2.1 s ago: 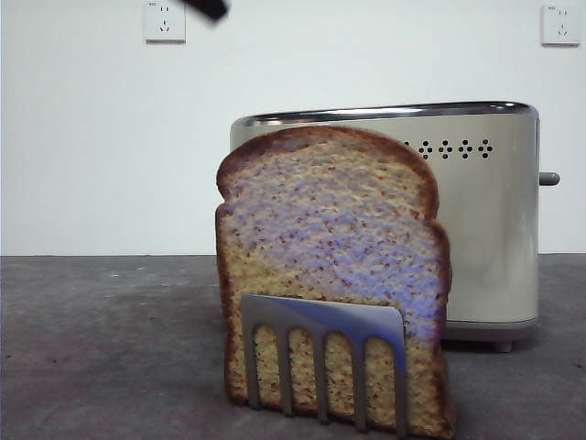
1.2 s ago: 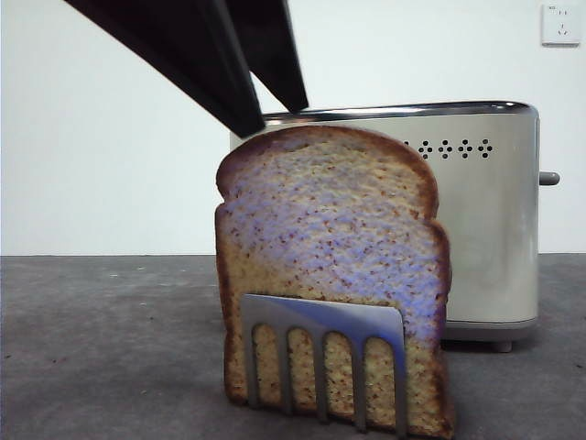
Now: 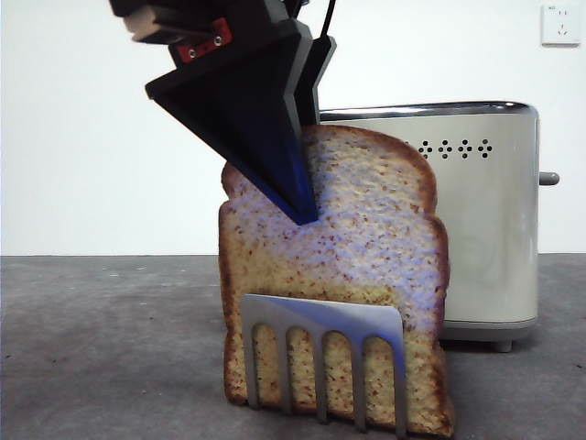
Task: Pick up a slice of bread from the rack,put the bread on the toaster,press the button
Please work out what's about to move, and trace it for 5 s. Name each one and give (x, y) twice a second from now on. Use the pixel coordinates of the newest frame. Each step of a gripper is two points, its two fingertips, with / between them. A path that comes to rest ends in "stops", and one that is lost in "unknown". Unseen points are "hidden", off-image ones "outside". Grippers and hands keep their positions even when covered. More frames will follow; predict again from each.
slice of bread: (334, 278) (335, 273) (353, 221) (378, 94) (385, 13) hidden (353, 7) (374, 40) (375, 75) (378, 120) (381, 130)
left gripper: (308, 220)/(317, 207) (312, 213)/(318, 202) (329, 167)/(335, 158) (348, 64)/(353, 59) outside outside outside (362, 9)/(364, 9) (363, 43)/(365, 42) (365, 90)/(368, 87) (367, 58)/(371, 57)

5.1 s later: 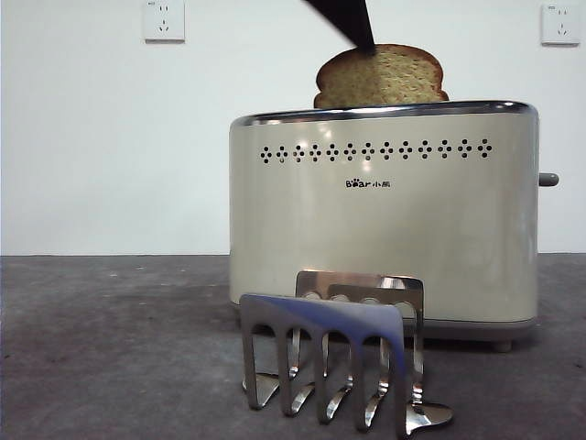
slice of bread: (382, 130) (382, 130) (382, 130) (382, 130) (382, 131) (383, 142) (382, 167) (382, 186) (382, 189) (382, 189) (381, 171)
gray toaster lever: (549, 180) (549, 180) (549, 180) (549, 180) (549, 180) (549, 192) (549, 219) (548, 243) (548, 246) (548, 246) (548, 221)
right gripper: outside outside (566, 93)/(568, 97) (550, 135)/(552, 140) (547, 156)/(549, 160) (540, 177)/(541, 181) (538, 201)/(540, 207) (538, 227)/(540, 233) (537, 231)/(539, 236) (537, 230)/(539, 236) (540, 207)/(541, 211)

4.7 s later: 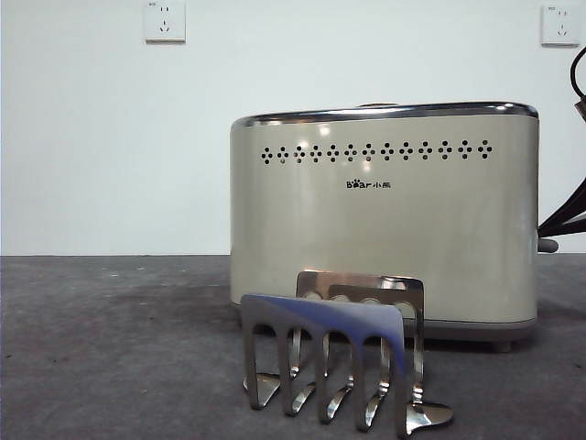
slice of bread: (382, 189) (381, 157) (381, 145) (382, 138) stops
gray toaster lever: (548, 246) (548, 201) (549, 192) (549, 186) stops
right gripper: (537, 229)/(538, 235) (542, 188)/(544, 192) outside outside outside outside outside outside outside outside outside

